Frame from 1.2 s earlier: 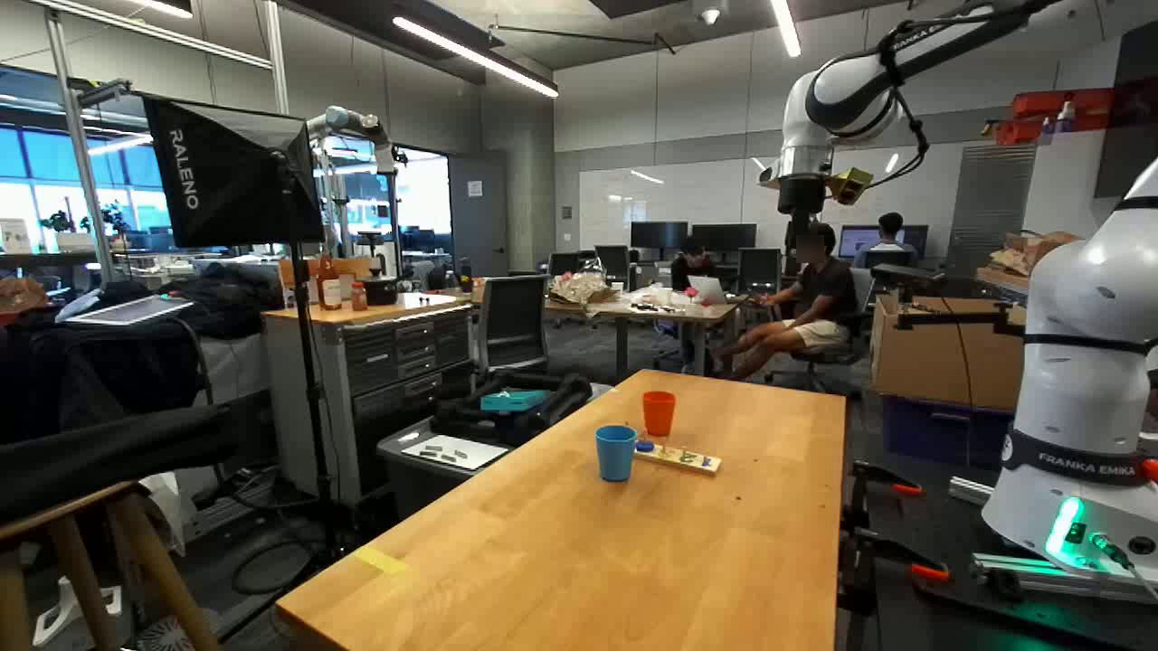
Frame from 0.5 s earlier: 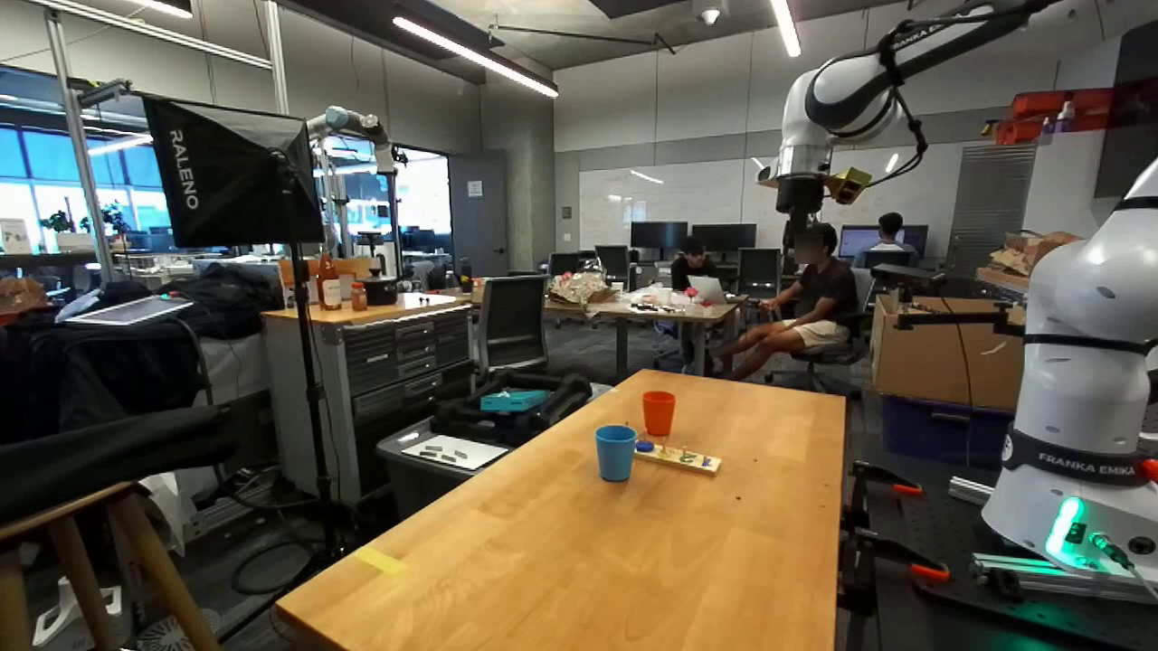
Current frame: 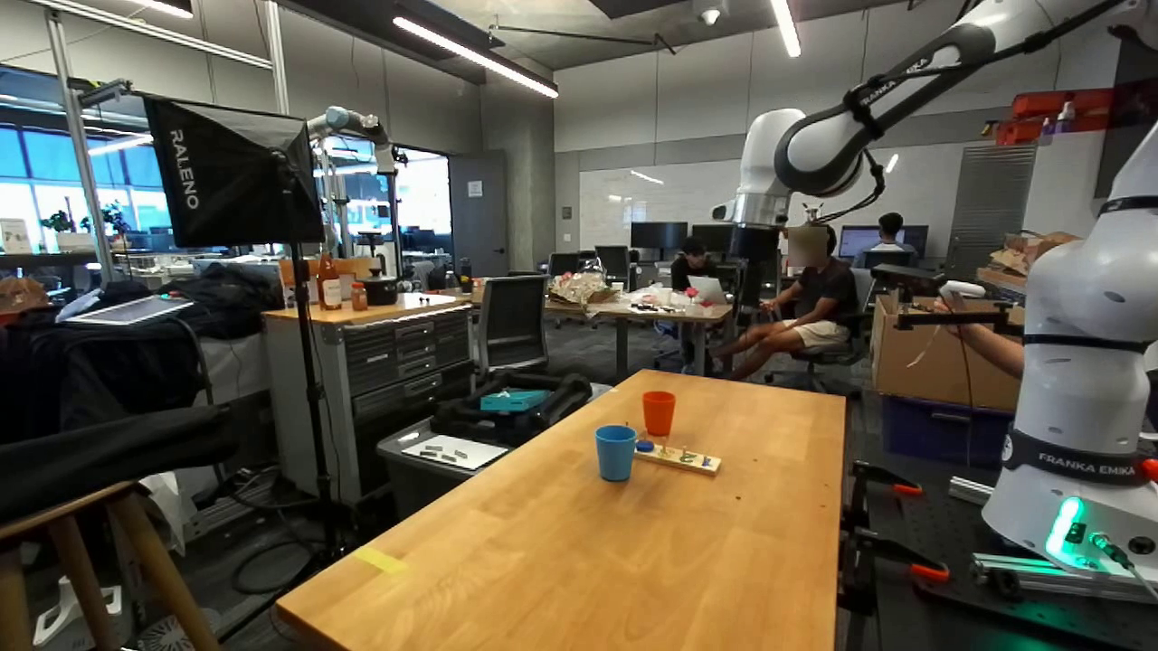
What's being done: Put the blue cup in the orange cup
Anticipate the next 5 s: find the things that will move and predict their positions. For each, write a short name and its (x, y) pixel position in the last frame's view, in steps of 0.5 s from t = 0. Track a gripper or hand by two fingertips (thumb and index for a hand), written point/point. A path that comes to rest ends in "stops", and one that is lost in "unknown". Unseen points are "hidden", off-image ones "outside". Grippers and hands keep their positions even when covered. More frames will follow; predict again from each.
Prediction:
blue cup: (615, 452) (615, 452) (615, 452) (615, 452) (615, 452) (608, 449) (602, 431) (618, 386) (655, 366) (664, 369) (666, 371)
operator's hand: (944, 293)/(917, 302) (903, 296)/(886, 303) (877, 295)/(862, 302) (868, 304)/(851, 310) (870, 311)/(854, 318) (879, 306)/(864, 311) (903, 302)/(887, 307) (924, 303)/(905, 311) (930, 317)/(914, 328) (925, 320)/(909, 331) (919, 322)/(903, 333)
gripper: (738, 315)/(744, 324) (695, 381)/(702, 400) (649, 407)/(651, 432) (621, 427)/(619, 455) (616, 456)/(614, 475) (607, 458)/(607, 460) (595, 444)/(595, 445) (613, 390)/(613, 391) (651, 372)/(650, 373) (662, 378)/(662, 379) (661, 379)/(661, 380)

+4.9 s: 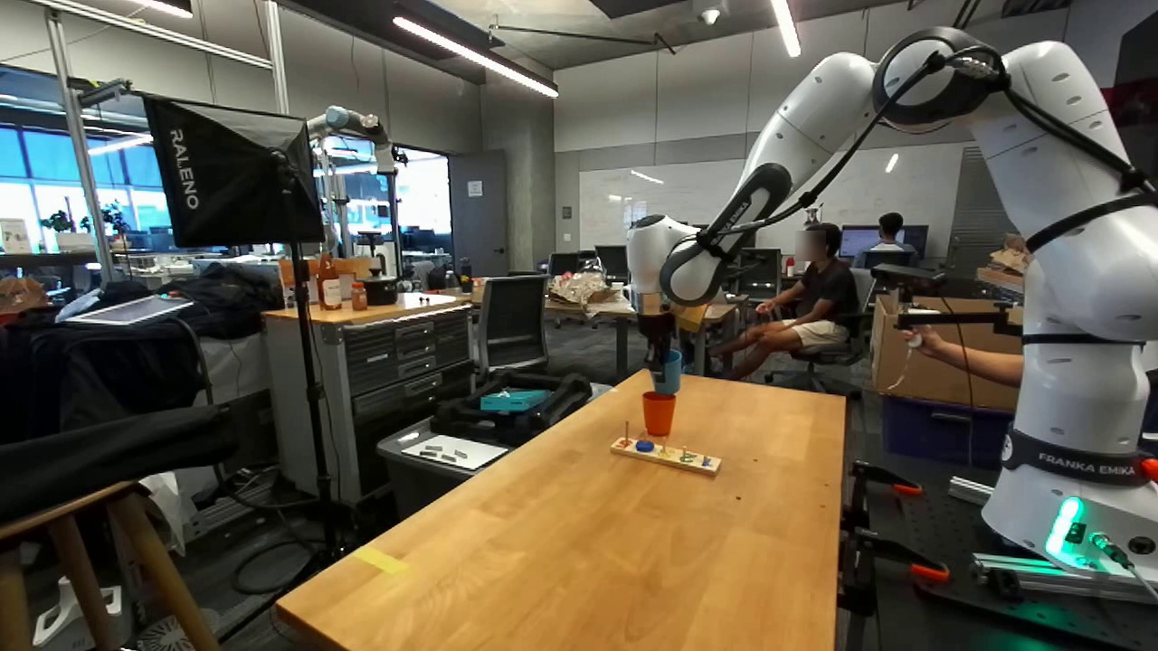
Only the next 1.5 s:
blue cup: (666, 371) (664, 376) (659, 403) (659, 403)
operator's hand: (919, 322)/(903, 333) (918, 321)/(902, 332) (928, 311)/(912, 318) (945, 287)/(927, 295)

